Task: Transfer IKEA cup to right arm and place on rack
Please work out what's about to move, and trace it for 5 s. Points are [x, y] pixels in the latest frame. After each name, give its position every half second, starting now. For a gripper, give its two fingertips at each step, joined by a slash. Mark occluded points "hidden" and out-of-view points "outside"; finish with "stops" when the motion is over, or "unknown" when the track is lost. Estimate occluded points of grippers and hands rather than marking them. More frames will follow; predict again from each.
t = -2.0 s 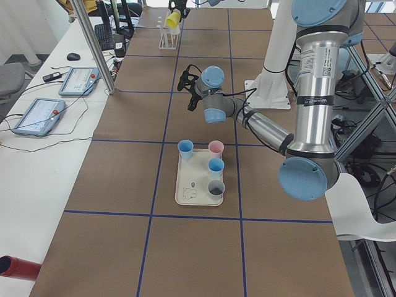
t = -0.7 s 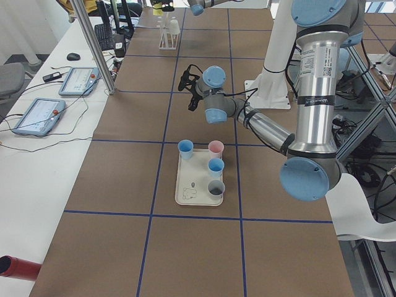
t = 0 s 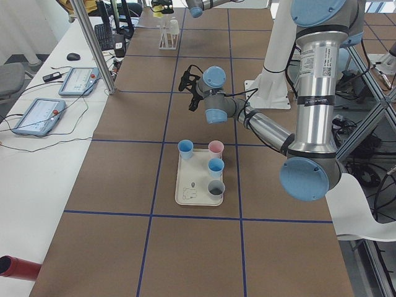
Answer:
yellow cup: [158, 11] [157, 13] [157, 15] [158, 17] [158, 18] [159, 18] [159, 21] [160, 26] stops
robot's left gripper: [191, 106]/[197, 91] [191, 107]/[197, 91] [191, 107]/[197, 91] [191, 106]/[197, 91] [191, 106]/[197, 90] [191, 106]/[197, 90] [191, 106]/[197, 90] [191, 106]/[197, 90] [189, 115]/[197, 100] [181, 133]/[190, 120] [173, 149]/[181, 136]
robot's right gripper: [162, 7]/[154, 7] [161, 10]/[154, 10] [161, 12]/[154, 12] [161, 13]/[154, 13] [162, 13]/[155, 14] [162, 13]/[155, 14] [164, 13]/[154, 14] [163, 13]/[153, 12] [171, 17]/[161, 11] [182, 28]/[173, 20] [191, 37]/[182, 31]

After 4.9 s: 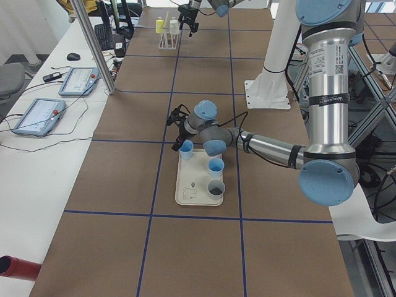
light blue cup: [186, 149] [186, 149] [186, 149] [186, 149] [186, 149] [186, 141] [187, 125] [187, 109] [190, 79] [195, 66] [200, 56]
robot's left gripper: [174, 147]/[182, 134] [170, 156]/[178, 143] [172, 155]/[178, 146] [176, 155]/[181, 148] [180, 154]/[185, 147] [183, 152]/[183, 151] [184, 146]/[184, 146] [186, 119]/[186, 119] [190, 85]/[190, 85] [198, 66]/[198, 66] [203, 59]/[203, 59]
robot's right gripper: [191, 37]/[182, 30] [192, 38]/[183, 32] [192, 39]/[183, 32] [192, 39]/[183, 33] [193, 39]/[183, 33] [193, 39]/[184, 33] [193, 41]/[184, 35] [194, 46]/[184, 40] [198, 52]/[186, 47] [207, 57]/[194, 52] [211, 61]/[198, 55]

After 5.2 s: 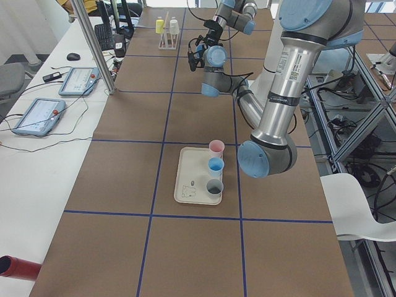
light blue cup: [202, 51] [203, 52] [204, 52] [204, 52] [204, 52] [199, 48] [190, 41] [181, 33] [178, 25] [175, 17] [173, 11]
robot's left gripper: [205, 59]/[205, 59] [206, 60]/[205, 60] [206, 61]/[206, 60] [206, 60]/[206, 60] [207, 64]/[206, 56] [206, 76]/[204, 59] [201, 93]/[201, 76] [201, 96]/[201, 79] [200, 98]/[202, 82] stops
robot's right gripper: [212, 62]/[199, 56] [213, 60]/[200, 55] [214, 58]/[200, 53] [212, 58]/[202, 54] [212, 58]/[202, 54] [208, 56]/[198, 52] [196, 48]/[186, 43] [187, 36]/[178, 30] [182, 18]/[173, 15] [180, 9]/[172, 7] [178, 10]/[170, 9]

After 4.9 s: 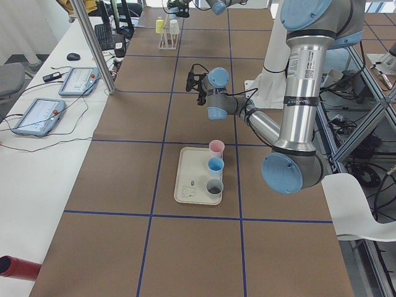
light blue cup: [173, 11] [173, 14] [172, 18] [171, 21] [171, 24] [172, 26] [173, 28] [173, 31] stops
robot's left gripper: [198, 100]/[201, 84] [198, 99]/[201, 83] [198, 99]/[201, 82] [198, 99]/[201, 82] [198, 99]/[201, 82] [199, 98]/[202, 82] [199, 98]/[202, 81] [199, 100]/[202, 84] [191, 118]/[198, 103] [183, 148]/[195, 136] [189, 179]/[202, 167]
robot's right gripper: [179, 10]/[170, 9] [177, 12]/[169, 11] [176, 14]/[168, 14] [177, 16]/[169, 16] [177, 18]/[169, 18] [177, 19]/[169, 19] [178, 20]/[168, 20] [178, 20]/[167, 19] [183, 25]/[172, 21] [195, 37]/[183, 31] [199, 42]/[187, 38]

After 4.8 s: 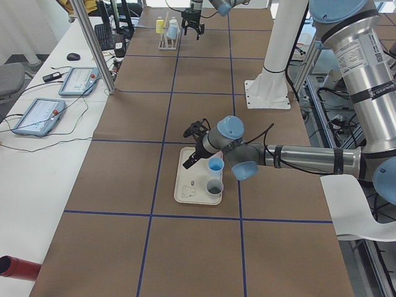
grey cup: [215, 189] [215, 189] [215, 189] [215, 189] [215, 189] [215, 189] [211, 176] [205, 156] [198, 136] hidden hidden
robot's left gripper: [185, 166]/[198, 155] [197, 192]/[210, 179] [201, 200]/[212, 185] [203, 198]/[213, 183] [205, 197]/[211, 188] [209, 192]/[209, 191] [212, 187]/[212, 187] [204, 180]/[204, 180] [196, 146]/[197, 145] [189, 102]/[189, 101] [196, 73]/[196, 73]
robot's right gripper: [199, 40]/[187, 36] [199, 42]/[187, 39] [198, 43]/[187, 39] [199, 43]/[188, 39] [199, 43]/[188, 39] [199, 43]/[188, 39] [199, 43]/[188, 40] [199, 44]/[188, 41] [201, 48]/[189, 45] [205, 54]/[192, 52] [209, 61]/[196, 59]

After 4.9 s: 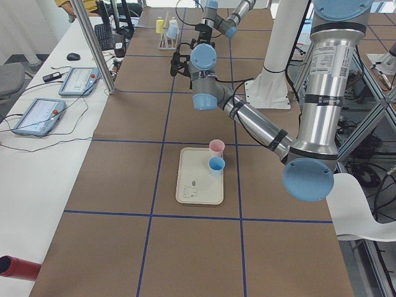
robot's left gripper: [194, 76]/[194, 76] [201, 61]/[201, 60] [203, 58]/[203, 58] [206, 57]/[206, 57] [208, 57]/[208, 57] [210, 56]/[210, 56] [212, 57]/[212, 57] stops
robot's right gripper: [208, 60]/[195, 58] [212, 63]/[199, 60] [217, 62]/[203, 61] [220, 60]/[206, 59] stops

